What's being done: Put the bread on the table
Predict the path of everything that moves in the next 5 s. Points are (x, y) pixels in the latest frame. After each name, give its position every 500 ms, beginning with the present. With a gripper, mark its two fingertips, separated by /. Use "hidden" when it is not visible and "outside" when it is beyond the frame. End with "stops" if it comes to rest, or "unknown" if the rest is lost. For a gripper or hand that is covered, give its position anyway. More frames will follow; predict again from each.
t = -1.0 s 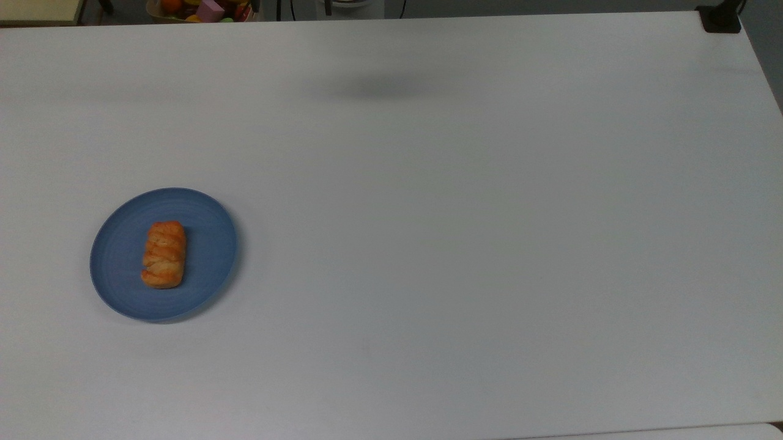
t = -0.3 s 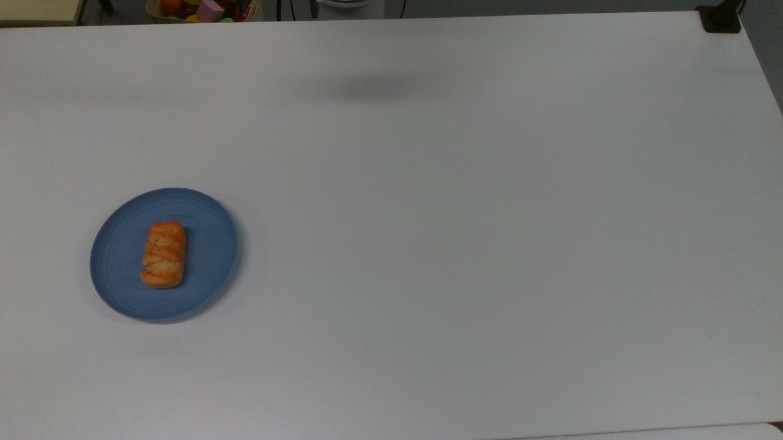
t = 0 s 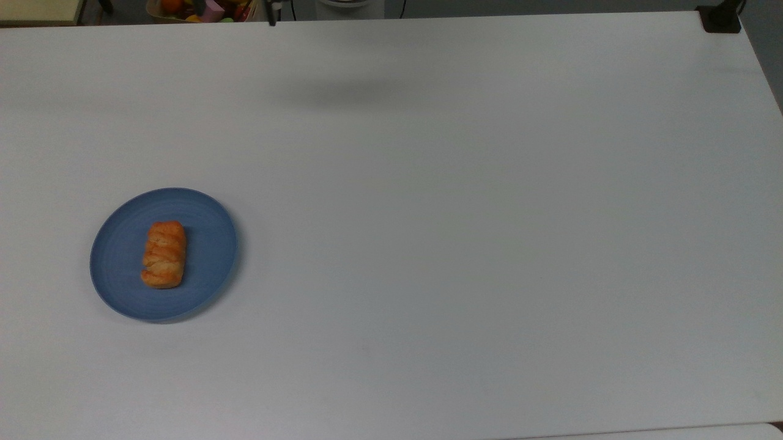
golden bread pastry: (164, 254) (164, 254) (164, 254) (164, 254) (162, 255) (158, 259) (141, 242) (130, 199) (150, 150) (204, 100) (230, 91)
gripper: (208, 12)/(274, 21) (127, 90)/(193, 99) (96, 171)/(159, 176) (114, 230)/(170, 238) (141, 263)/(192, 273) (150, 271)/(171, 276) (133, 259)/(154, 264) (120, 211)/(144, 215) (140, 170)/(164, 173) (195, 117)/(217, 119) (226, 102)/(245, 104)

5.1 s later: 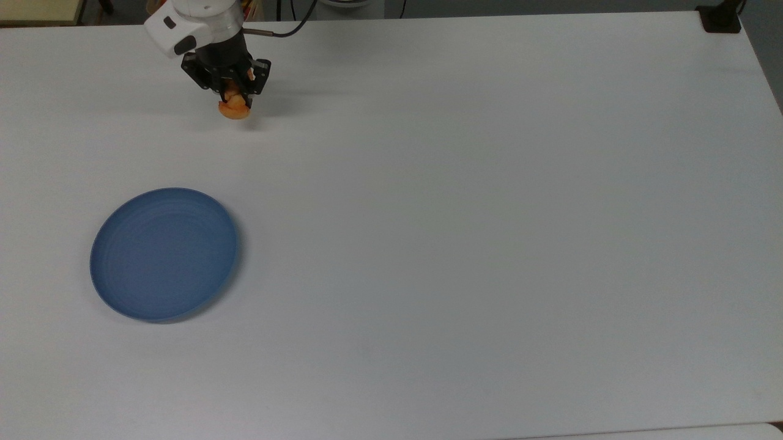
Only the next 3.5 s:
gripper: (228, 103)/(248, 105) (235, 104)/(253, 106) (221, 90)/(256, 94) (210, 82)/(258, 87) (194, 74)/(251, 80) (249, 58)/(314, 66) (292, 44)/(358, 50) unknown

